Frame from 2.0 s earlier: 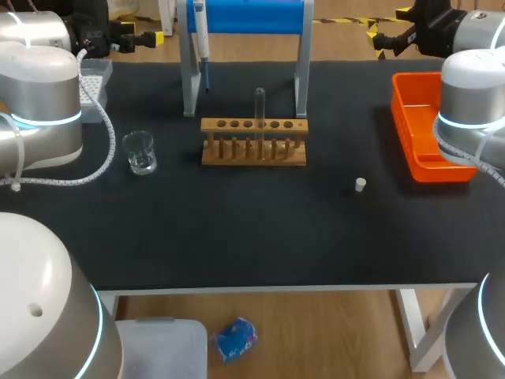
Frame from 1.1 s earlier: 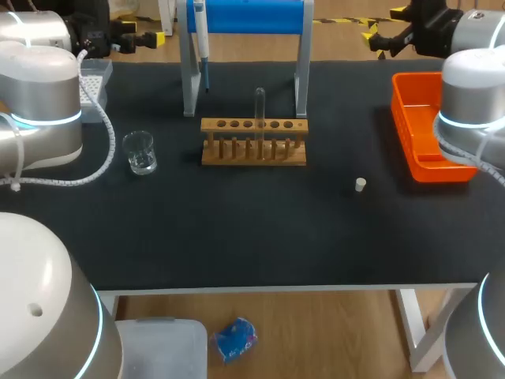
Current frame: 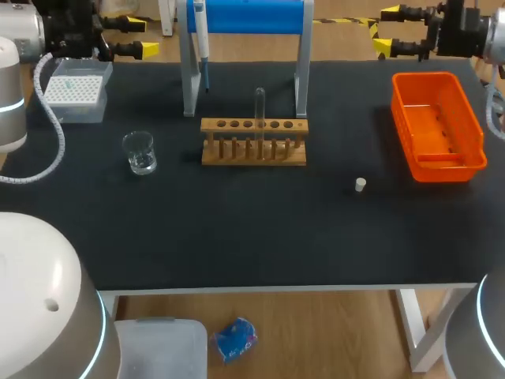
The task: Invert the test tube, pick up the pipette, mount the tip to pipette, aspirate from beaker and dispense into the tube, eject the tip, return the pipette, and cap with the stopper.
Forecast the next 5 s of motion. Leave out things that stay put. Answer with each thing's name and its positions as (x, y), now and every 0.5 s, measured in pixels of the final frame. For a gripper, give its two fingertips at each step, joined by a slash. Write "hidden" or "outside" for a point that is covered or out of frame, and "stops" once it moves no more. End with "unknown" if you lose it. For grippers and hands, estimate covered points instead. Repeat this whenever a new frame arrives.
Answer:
robot's left gripper: (146, 26)/(158, 45) (150, 38)/(160, 61) (159, 65)/(166, 91) (161, 68)/(169, 94) (176, 83)/(183, 110) (197, 89)/(203, 116) (201, 90)/(207, 116) stops
robot's right gripper: (370, 42)/(376, 16) (362, 65)/(364, 38) (353, 91)/(353, 61) (347, 98)/(346, 69) (316, 120)/(314, 93) (310, 118)/(307, 91) (286, 124)/(282, 98) (264, 121)/(260, 95) (251, 111)/(249, 93) (246, 107)/(245, 96) (249, 109)/(247, 98)

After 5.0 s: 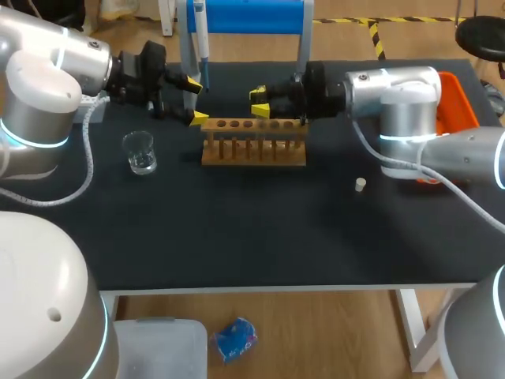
clear glass test tube: (260, 122) (261, 120) (261, 118) (261, 114) (262, 106) (266, 100) (272, 98) (277, 97) (279, 99) (279, 101) (278, 104)
robot's left gripper: (202, 90)/(207, 116) (202, 90)/(207, 116) (202, 90)/(207, 116) (202, 90)/(207, 116) (202, 90)/(207, 116) (207, 83)/(210, 114) (209, 79)/(210, 119) (224, 83)/(221, 126) (229, 92)/(220, 133) (232, 100)/(219, 129) (241, 107)/(235, 135)
robot's right gripper: (249, 109)/(247, 98) (249, 107)/(248, 101) (249, 105)/(248, 99) (250, 98)/(248, 92) (250, 89)/(249, 83) (255, 75)/(253, 71) (265, 70)/(262, 69) (263, 65)/(260, 67) (263, 65)/(262, 68) (262, 66)/(262, 72) (263, 69)/(262, 75)

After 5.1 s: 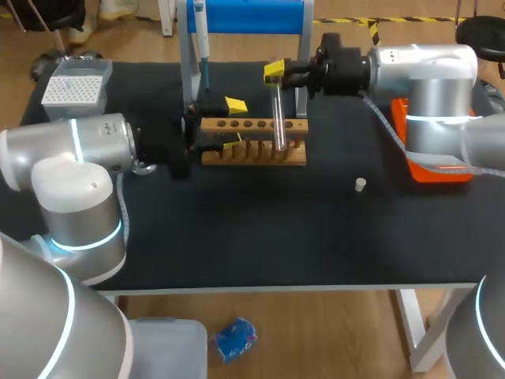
clear glass test tube: (278, 104) (268, 106) (261, 108) (260, 110) (260, 111) (257, 108) (251, 106) (245, 105) (246, 101) (250, 97) (254, 93)
robot's left gripper: (245, 110)/(240, 137) (264, 118)/(256, 146) (273, 118)/(266, 144) (272, 117)/(267, 136) (272, 120)/(269, 131) (271, 122)/(269, 128) (260, 107)/(260, 116) (254, 103)/(255, 112) (252, 90)/(254, 100) (252, 87)/(254, 96) (263, 75)/(266, 84)
robot's right gripper: (261, 71)/(261, 77) (251, 75)/(251, 81) (243, 79)/(243, 86) (243, 82)/(243, 89) (242, 83)/(242, 89) (242, 79)/(242, 89) (263, 66)/(265, 85) (275, 72)/(274, 72) (287, 94)/(288, 80) (290, 98)/(290, 76) (311, 119)/(307, 92)

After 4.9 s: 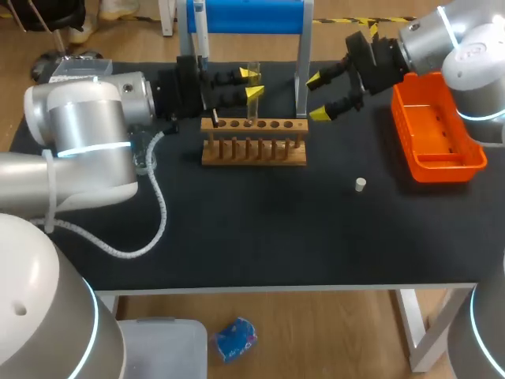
clear glass test tube: (252, 93) (259, 90) (263, 91) (265, 92) (266, 93) (265, 94) (264, 96) (263, 101) (263, 108) (263, 112) (262, 115)
robot's left gripper: (261, 78)/(263, 86) (268, 73)/(270, 81) (272, 74)/(274, 81) (274, 76)/(276, 83) (274, 78)/(276, 85) (272, 78)/(274, 85) (272, 81)/(274, 87) (271, 86)/(273, 92) (269, 92)/(272, 98) (269, 95)/(272, 101) (268, 99)/(271, 105)
robot's right gripper: (308, 116)/(305, 90) (313, 129)/(309, 102) (312, 131)/(307, 105) stops

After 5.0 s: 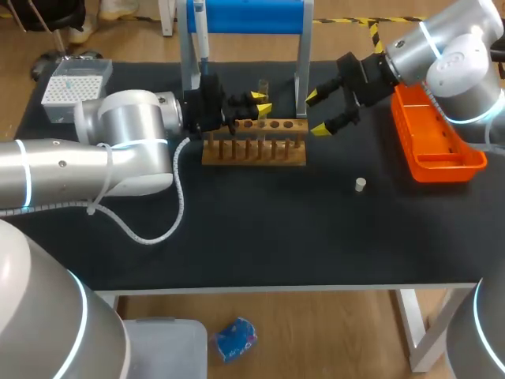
robot's left gripper: (268, 99)/(271, 105) (257, 89)/(266, 107) (212, 76)/(229, 102) (179, 83)/(200, 109) (162, 88)/(182, 114) (147, 81)/(168, 104) (106, 74)/(129, 93) (98, 72)/(122, 90) (84, 64)/(109, 78) (54, 53)/(79, 59) (56, 57)/(81, 59)
robot's right gripper: (310, 133)/(305, 107) (310, 133)/(305, 107) (310, 133)/(305, 107) (310, 133)/(305, 107) (310, 133)/(305, 107) (309, 134)/(302, 108) (306, 132)/(300, 104) (306, 134)/(300, 105) (305, 137)/(299, 109) (317, 164)/(307, 133) (323, 186)/(312, 153)

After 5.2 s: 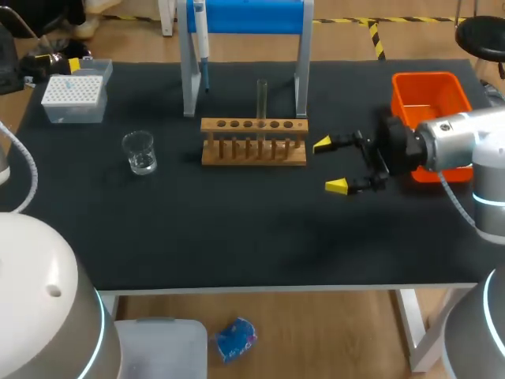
robot's left gripper: (52, 58)/(77, 61) (47, 59)/(73, 68) (50, 61)/(74, 70) (42, 57)/(68, 72) (50, 68)/(68, 77) (56, 72)/(68, 78) (59, 74)/(71, 80) (62, 77)/(73, 82) (64, 77)/(73, 82) (66, 79)/(72, 82) (67, 81)/(73, 83)
robot's right gripper: (322, 185)/(311, 153) (323, 188)/(311, 155) (321, 199)/(310, 166) stops

